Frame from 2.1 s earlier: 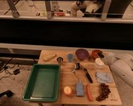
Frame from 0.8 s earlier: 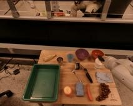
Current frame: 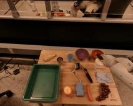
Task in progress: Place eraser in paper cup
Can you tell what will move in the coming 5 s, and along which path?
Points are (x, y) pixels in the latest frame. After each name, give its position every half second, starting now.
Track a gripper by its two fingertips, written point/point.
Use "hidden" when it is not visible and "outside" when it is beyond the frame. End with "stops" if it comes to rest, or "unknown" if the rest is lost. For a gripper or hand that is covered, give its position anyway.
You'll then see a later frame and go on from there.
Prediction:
black eraser: (100, 57) (101, 57) (101, 57) (100, 57) (100, 57) (100, 57) (100, 57) (99, 58) (98, 59) stops

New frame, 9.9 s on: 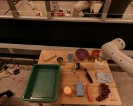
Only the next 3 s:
robot's right gripper: (100, 57)/(101, 55) (100, 58)/(101, 56) (99, 61)/(102, 53) (98, 63)/(103, 51) stops

